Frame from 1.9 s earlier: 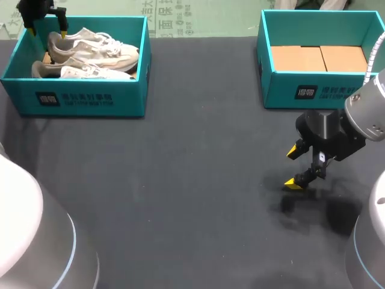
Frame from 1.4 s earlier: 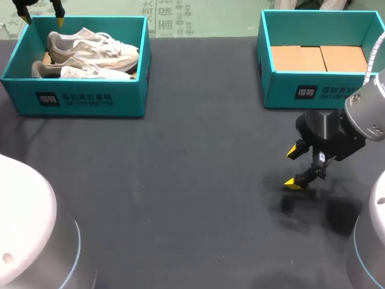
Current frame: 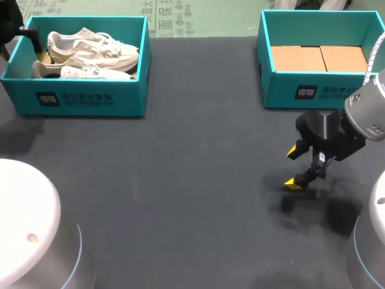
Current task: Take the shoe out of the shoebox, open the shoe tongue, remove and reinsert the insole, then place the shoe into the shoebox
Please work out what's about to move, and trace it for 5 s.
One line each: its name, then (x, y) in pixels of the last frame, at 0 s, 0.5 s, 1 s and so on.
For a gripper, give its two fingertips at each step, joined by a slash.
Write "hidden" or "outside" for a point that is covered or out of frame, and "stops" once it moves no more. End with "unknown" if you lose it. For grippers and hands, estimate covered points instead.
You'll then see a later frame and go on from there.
white sneaker with black logo: (83, 77) (83, 77) (83, 77) (83, 77) (83, 77) (84, 77) (81, 76) (78, 71) (73, 57) (67, 37) (69, 32)
robot's left gripper: (40, 58)/(10, 57) (46, 64)/(19, 64) (47, 72)/(25, 71) (48, 79)/(29, 78) (48, 82)/(31, 82) (43, 83)/(34, 83) (39, 82)/(33, 82) (34, 77)/(29, 76) (31, 60)/(26, 60) (21, 37)/(16, 37) (14, 21)/(8, 21)

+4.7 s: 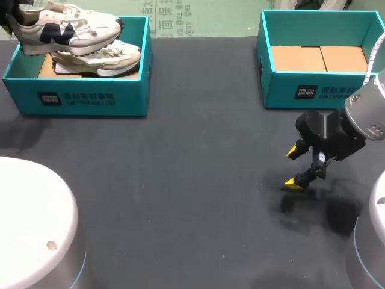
white sneaker with black logo: (64, 29) (72, 34) (79, 40) (96, 69) (120, 109) (143, 143) (161, 164) (184, 172) (200, 177) (205, 178) (207, 178)
robot's left gripper: (17, 29)/(11, 29) (14, 21)/(7, 20) (23, 39)/(16, 38) (39, 70)/(31, 69) (51, 99)/(44, 98) (87, 136)/(80, 134) (100, 154)/(93, 152) (128, 161)/(122, 160) (147, 170)/(142, 170) (151, 172)/(146, 171) (156, 171)/(141, 170)

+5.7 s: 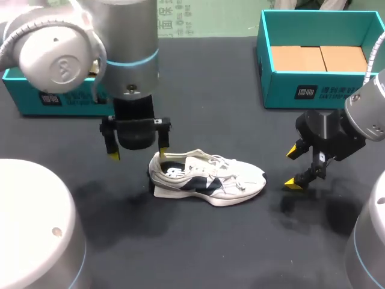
robot's left gripper: (158, 152)/(120, 157) (140, 144)/(103, 156) (124, 130)/(93, 153) (119, 127)/(100, 156) (115, 134)/(105, 163) (125, 151)/(115, 176) (130, 152)/(121, 173) (136, 159)/(131, 183) (144, 159)/(140, 184) (155, 161)/(152, 186) (162, 162)/(159, 187)

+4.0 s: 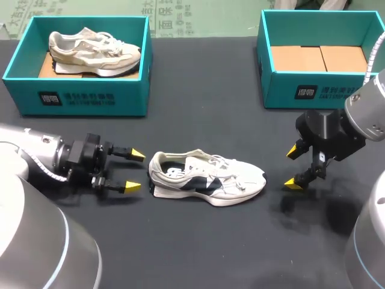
robot's left gripper: (144, 159)/(140, 184) (155, 161)/(152, 186) (162, 162)/(159, 187) (169, 164)/(166, 188) (174, 164)/(173, 188) stops
robot's right gripper: (289, 184)/(290, 158) (289, 184)/(290, 158) (289, 184)/(290, 158) (289, 184)/(290, 158) (289, 184)/(290, 158) (289, 184)/(290, 158) (289, 184)/(290, 158) (288, 183)/(291, 157) (252, 160)/(271, 141) (230, 151)/(256, 137) (207, 148)/(241, 142)

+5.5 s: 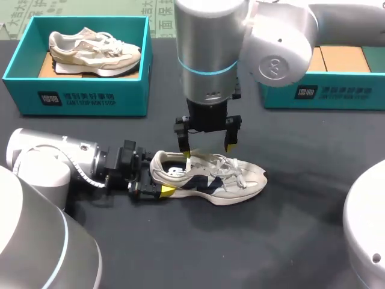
robot's right gripper: (189, 154)/(224, 148) (184, 152)/(219, 149) (178, 157)/(211, 150) (179, 163)/(211, 154) (182, 169)/(212, 159) (188, 171)/(218, 161) (199, 168)/(217, 163) (204, 164)/(219, 160) (211, 162)/(213, 161) (227, 160)/(229, 159) (251, 161)/(253, 160)

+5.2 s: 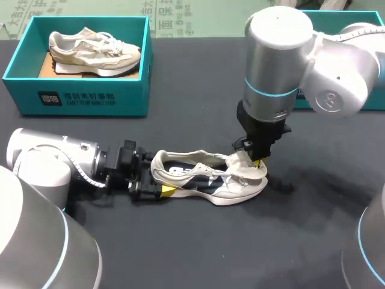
robot's right gripper: (256, 162)/(258, 161) (260, 168)/(262, 168) (260, 165)/(275, 163) (248, 139)/(275, 127) (223, 125)/(239, 104) (209, 121)/(210, 118) (194, 138)/(194, 137) (186, 144)/(186, 143) (184, 160)/(184, 159) (187, 163)/(187, 163) (194, 169)/(194, 168)

